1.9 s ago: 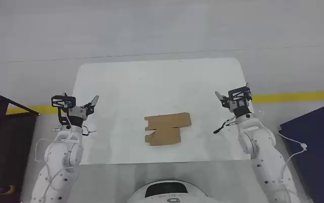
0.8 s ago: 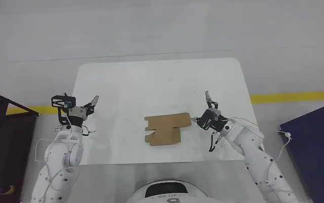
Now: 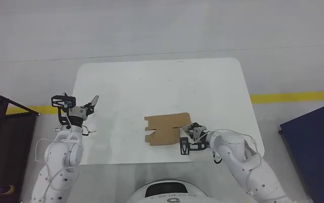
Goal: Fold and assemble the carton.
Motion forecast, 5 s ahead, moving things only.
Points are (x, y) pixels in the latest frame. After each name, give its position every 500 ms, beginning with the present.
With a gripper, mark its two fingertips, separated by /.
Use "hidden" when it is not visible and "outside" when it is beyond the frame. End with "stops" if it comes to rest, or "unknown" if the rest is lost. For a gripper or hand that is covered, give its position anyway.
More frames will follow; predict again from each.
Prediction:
brown cardboard carton: (166, 128) (166, 128) (163, 128) (161, 126) (165, 121) (165, 114) (163, 107) (162, 103) (156, 106) (159, 92) (171, 77)
right gripper: (179, 128)/(183, 127) (178, 128)/(182, 121) (178, 124)/(179, 120) (177, 121)/(177, 119) (177, 121)/(179, 118) (173, 122)/(175, 118) (166, 123)/(168, 119) (164, 123)/(165, 119) (158, 128)/(159, 124) (161, 112)/(163, 109) (170, 98)/(172, 96)

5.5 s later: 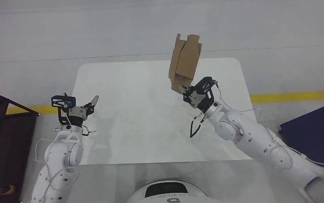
brown cardboard carton: (184, 63) (196, 57) (208, 50) (187, 54) (173, 64) (152, 101) (146, 112) (156, 104) (161, 101) (159, 102) (157, 108)
left gripper: (98, 96)/(65, 93) (98, 96)/(65, 93) (98, 96)/(65, 93) (98, 96)/(65, 93) (98, 96)/(65, 93) (98, 96)/(65, 93) (98, 96)/(65, 93) (121, 101)/(94, 93) (135, 101)/(115, 92) (132, 96)/(118, 92) (131, 98)/(121, 99)
right gripper: (179, 86)/(182, 84) (206, 77)/(208, 74) (233, 67)/(234, 64) (216, 67)/(216, 63) (200, 72)/(200, 68) (172, 101)/(174, 99) (162, 113)/(165, 110) (166, 117)/(168, 114) (168, 121)/(168, 117) (166, 123)/(166, 119) (165, 129)/(165, 125)

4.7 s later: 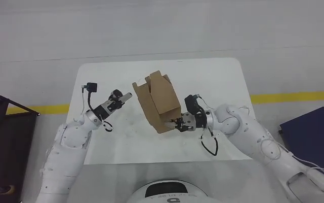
brown cardboard carton: (158, 102) (156, 111) (153, 120) (150, 128) (151, 128) (149, 129) (147, 130) (147, 129) (150, 128) (145, 118) (143, 111)
left gripper: (131, 94)/(119, 92) (130, 101)/(123, 103) (130, 107)/(127, 114) (130, 114)/(131, 124) (133, 120)/(133, 125) (132, 120)/(132, 124) (128, 118)/(129, 123) (128, 120)/(129, 123) (131, 121)/(131, 124) (126, 113)/(126, 116) (125, 108)/(124, 111)
right gripper: (165, 124)/(166, 120) (165, 132)/(165, 128) (165, 141)/(164, 136) (165, 148)/(164, 142) (165, 148)/(163, 143) (163, 150)/(162, 144) (162, 150)/(161, 144) (161, 148)/(160, 143) (163, 147)/(162, 140) (173, 138)/(168, 125) (177, 139)/(169, 117)

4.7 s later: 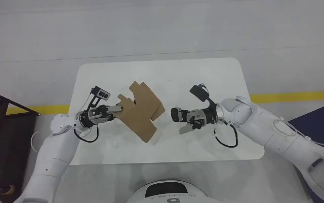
brown cardboard carton: (141, 111) (145, 111) (146, 110) (147, 110) (148, 110) (148, 110) (141, 106) (138, 104) (142, 108) stops
left gripper: (123, 108)/(123, 111) (126, 108)/(126, 111) (127, 107)/(126, 110) (128, 107)/(128, 110) (133, 112)/(132, 114) (134, 114)/(133, 116) (128, 110)/(128, 112) (123, 107)/(123, 110) (125, 111)/(125, 114) (128, 113)/(127, 115) (128, 114)/(127, 116)
right gripper: (180, 132)/(172, 115) (175, 144)/(167, 119) (170, 137)/(161, 120) (166, 131)/(157, 119) (169, 126)/(159, 117) (170, 124)/(159, 116) (170, 126)/(165, 118) (170, 116)/(165, 114) (167, 110)/(160, 112) (172, 108)/(165, 108) (169, 112)/(164, 112)

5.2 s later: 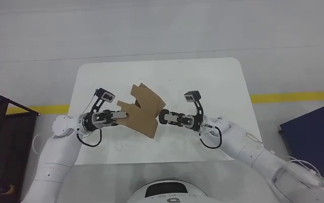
brown cardboard carton: (143, 110) (145, 115) (145, 115) (149, 114) (154, 112) (159, 110) (156, 114) (157, 112) (160, 113) (160, 114) (161, 120)
left gripper: (128, 115)/(127, 117) (131, 119)/(130, 121) (131, 120)/(131, 122) (134, 126)/(133, 127) (139, 134)/(135, 132) (143, 143)/(138, 137) (151, 130)/(145, 128) (148, 119)/(141, 119) (133, 112)/(130, 119) (133, 112)/(130, 119) (141, 116)/(139, 120)
right gripper: (165, 117)/(159, 116) (160, 116)/(157, 117) (157, 112)/(156, 116) (159, 111)/(159, 115) (162, 110)/(163, 114) (165, 109)/(167, 113) (160, 117)/(162, 119) (157, 121)/(161, 122) (164, 119)/(166, 120) (165, 119)/(167, 121) (165, 122)/(167, 124)

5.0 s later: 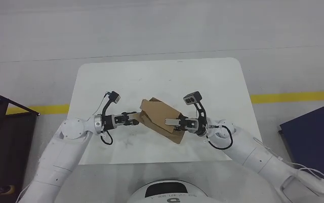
brown cardboard carton: (161, 120) (158, 124) (158, 124) (158, 123) (161, 117) (159, 118) (161, 119) (163, 115) (168, 113) (174, 112) (176, 110)
left gripper: (141, 116)/(139, 120) (147, 119)/(143, 120) (145, 119)/(142, 120) (138, 114)/(136, 117) (143, 126)/(139, 120) (144, 120)/(140, 116) (148, 121)/(143, 119) (143, 115)/(140, 117) (151, 113)/(145, 111) (162, 113)/(153, 106) (152, 102)/(145, 101)
right gripper: (165, 122)/(167, 124) (160, 125)/(163, 126) (159, 125)/(162, 127) (159, 125)/(163, 127) (162, 118)/(165, 120) (160, 119)/(163, 121) (160, 118)/(163, 121) (165, 114)/(167, 117) (172, 110)/(173, 114) (180, 107)/(180, 111) (183, 105)/(183, 110)

